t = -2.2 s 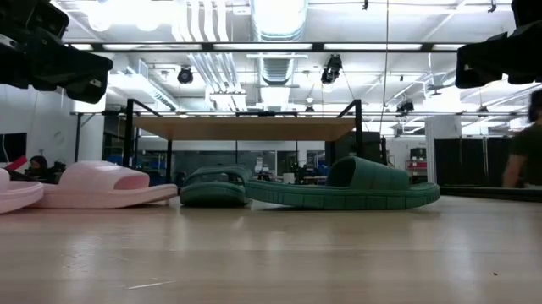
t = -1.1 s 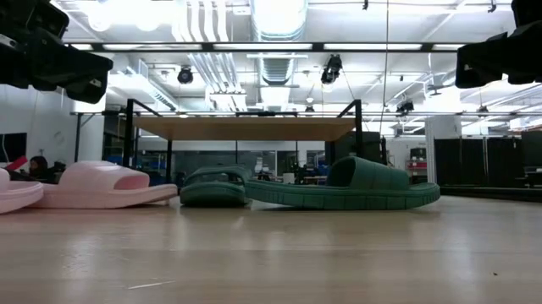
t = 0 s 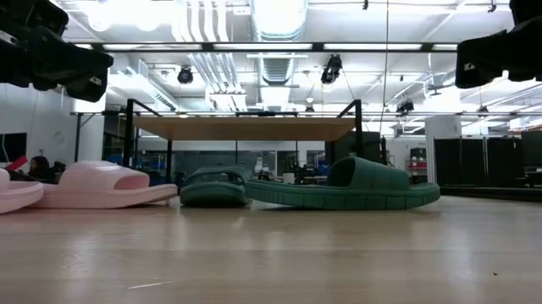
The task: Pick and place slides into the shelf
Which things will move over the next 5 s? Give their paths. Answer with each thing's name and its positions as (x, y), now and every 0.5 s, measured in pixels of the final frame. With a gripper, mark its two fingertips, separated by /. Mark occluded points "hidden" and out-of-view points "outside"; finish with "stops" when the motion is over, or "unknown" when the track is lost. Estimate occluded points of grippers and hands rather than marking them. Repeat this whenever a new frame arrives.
green slide sandal: (346, 188) (346, 188) (346, 188) (346, 188) (346, 188) (346, 188) (346, 188) (346, 188) (343, 188) (340, 186) (332, 181)
robot's left gripper: (111, 66)/(111, 66) (125, 36)/(124, 36) (134, 24)/(126, 16) (136, 28)/(129, 21) stops
robot's right gripper: (458, 46)/(457, 46) (432, 26)/(430, 28) outside/(397, 5) (371, 24)/(366, 31) (383, 116)/(379, 113) (407, 155)/(398, 148) (419, 169)/(410, 161) (409, 172)/(397, 160) (405, 191)/(391, 175) (392, 175)/(382, 163) (384, 170)/(375, 161)

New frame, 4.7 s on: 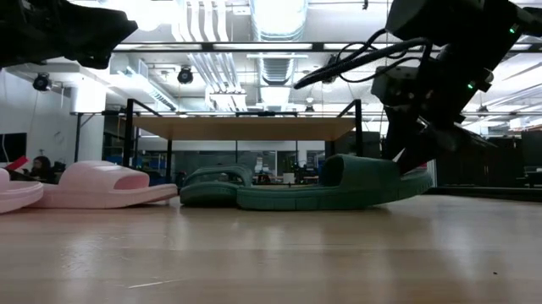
green slide sandal: (338, 186) (328, 178) (318, 169) (315, 169) (305, 143) (283, 72) (279, 27) (283, 25) (285, 38) (285, 64) (302, 93)
robot's right gripper: (390, 175)/(382, 164) (378, 159)/(369, 150) (353, 135)/(342, 126) (347, 134)/(346, 133) (332, 97)/(332, 97) (307, 22)/(307, 22) outside (306, 12)/(306, 12) (298, 9)/(298, 9) (293, 37)/(293, 37) (303, 68)/(303, 68)

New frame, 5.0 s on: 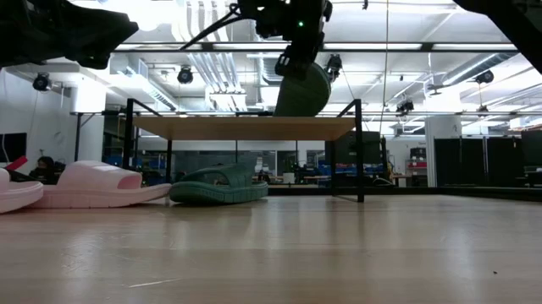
green slide sandal: (302, 93) (308, 100) (314, 107) stops
robot's right gripper: (303, 68)/(303, 68) (307, 80)/(307, 80) (312, 97)/(312, 95) (310, 104)/(312, 97) (302, 80)/(302, 75) (314, 31)/(311, 27) (318, 27)/(316, 26) (339, 87)/(333, 77) (329, 99)/(322, 85) (330, 107)/(324, 93) (337, 117)/(330, 104)

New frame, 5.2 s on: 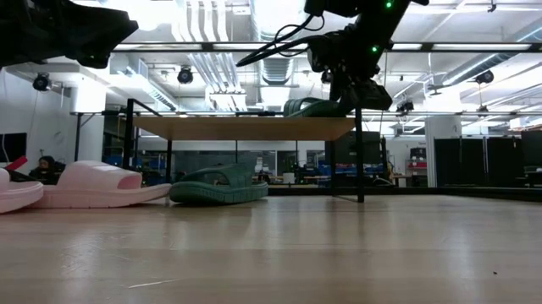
green slide sandal: (315, 110) (316, 103) (317, 97) (315, 98) (321, 100) (322, 105) stops
robot's left gripper: (139, 31)/(132, 25) (139, 31)/(132, 25) (139, 31)/(132, 25) (139, 31)/(132, 25) (139, 30)/(132, 24) (139, 31)/(132, 25) (139, 31)/(132, 25) (139, 31)/(132, 25) (139, 31)/(132, 25) (139, 31)/(133, 27) (159, 41)/(153, 42)
robot's right gripper: (336, 117)/(331, 105) (333, 106)/(333, 105) (327, 67)/(327, 66) (329, 84)/(329, 83) (328, 88)/(328, 87) (338, 105)/(337, 96) (341, 108)/(340, 98) (313, 49)/(318, 46) outside outside outside

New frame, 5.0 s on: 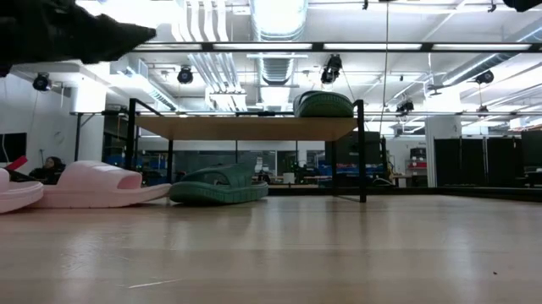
green slide sandal: (219, 187) (219, 187) (219, 187) (219, 187) (219, 187) (220, 186) (226, 182) (237, 178) (227, 131) (219, 62) (212, 47)
robot's left gripper: (159, 41)/(153, 42) (210, 83)/(209, 94) (211, 136)/(208, 151) (209, 151)/(205, 167) (213, 157)/(209, 173) (210, 163)/(206, 176) (210, 168)/(210, 168) (232, 157)/(232, 157) (224, 101)/(224, 101) (206, 31)/(206, 31) (200, 8)/(200, 8)

